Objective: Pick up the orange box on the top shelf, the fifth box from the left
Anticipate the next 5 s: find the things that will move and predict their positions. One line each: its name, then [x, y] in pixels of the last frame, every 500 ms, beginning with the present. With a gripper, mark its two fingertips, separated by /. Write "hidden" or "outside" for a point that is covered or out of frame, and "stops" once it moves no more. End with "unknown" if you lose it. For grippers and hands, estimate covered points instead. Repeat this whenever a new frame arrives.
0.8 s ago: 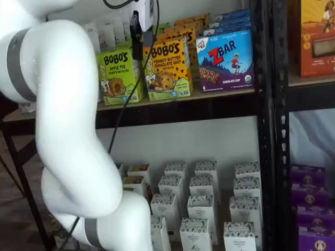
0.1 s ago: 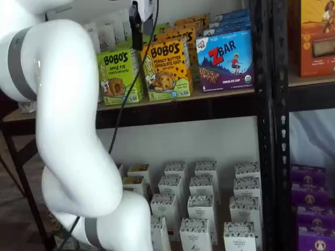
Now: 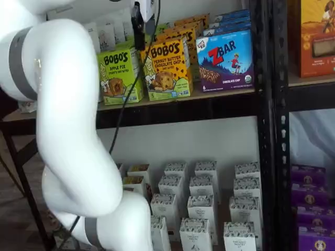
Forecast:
gripper: [142, 47]/[151, 34] [153, 47]/[161, 32] [158, 48]/[165, 33] [159, 54]/[166, 39] [159, 58]/[166, 45] [158, 61]/[165, 47] [158, 61]/[165, 47] [159, 60]/[164, 50] [159, 60]/[163, 52] stops

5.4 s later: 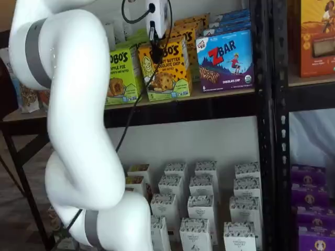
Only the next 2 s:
orange Bobo's peanut butter chocolate chip box: [165, 68] [164, 68] [161, 68] [157, 69] [155, 70]
gripper: [160, 59]/[162, 54] [160, 58]/[162, 54] [155, 56]/[157, 52] [149, 57]/[151, 53] [147, 62]/[150, 58]

